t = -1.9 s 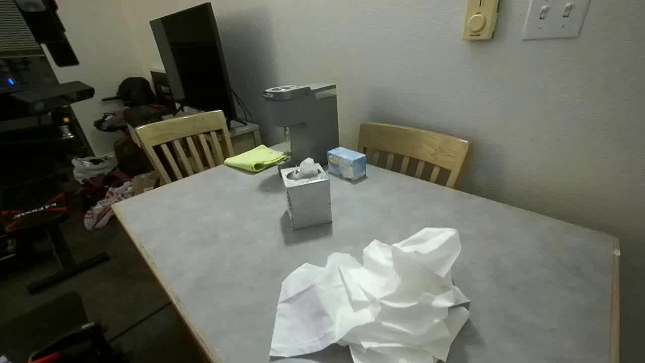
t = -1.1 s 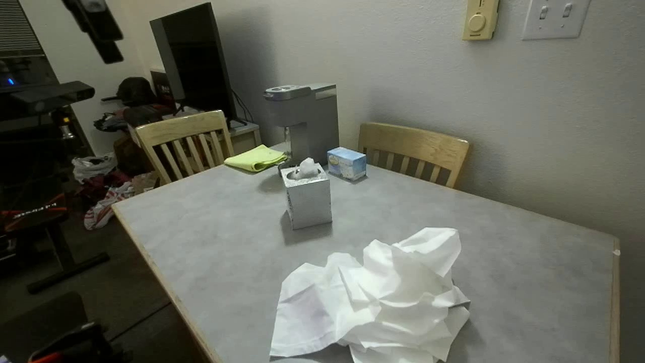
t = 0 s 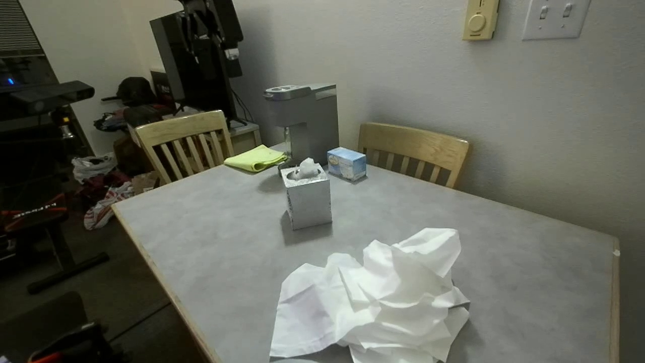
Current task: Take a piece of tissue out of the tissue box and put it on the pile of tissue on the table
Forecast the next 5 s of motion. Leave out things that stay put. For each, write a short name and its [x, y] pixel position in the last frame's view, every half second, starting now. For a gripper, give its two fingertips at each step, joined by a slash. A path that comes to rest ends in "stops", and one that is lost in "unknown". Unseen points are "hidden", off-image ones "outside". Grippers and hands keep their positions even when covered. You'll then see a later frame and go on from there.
gripper: [237, 75]/[213, 77] [242, 87]/[220, 88] [279, 101]/[260, 98] [292, 102]/[272, 99] [296, 104]/[278, 99] [300, 132]/[283, 123] [315, 148]/[297, 139] [316, 157]/[299, 145] [310, 168]/[296, 153] [307, 173]/[295, 158] [305, 173]/[297, 164]

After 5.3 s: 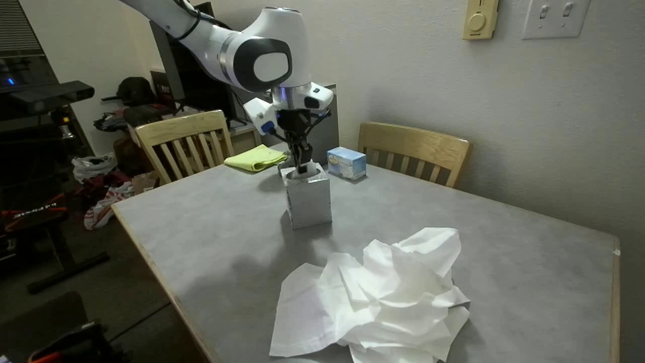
white tissue: [304, 171] [303, 168] [300, 140] [301, 108] [309, 93] [324, 83] [351, 80] [388, 108] [394, 179] [386, 260] [383, 272]
silver tissue box: [306, 197] [306, 197] [304, 188] [302, 173] [307, 184] [309, 190] stops
gripper: [303, 172]/[299, 167] [300, 164]/[299, 164] [287, 122]/[287, 122] [293, 72]/[293, 72] [295, 55]/[295, 55] [301, 50]/[301, 50] [334, 41]/[334, 41] [384, 59]/[383, 59] [388, 144]/[387, 144] [373, 234]/[373, 233] [362, 280]/[360, 277]

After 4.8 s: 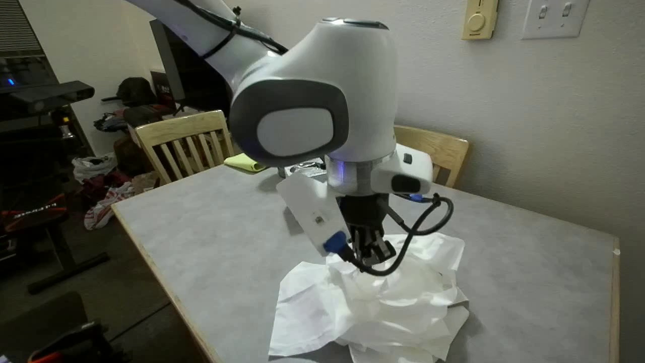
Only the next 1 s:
gripper: [364, 270]/[364, 269] [375, 264]/[362, 251] [376, 182]/[346, 162]

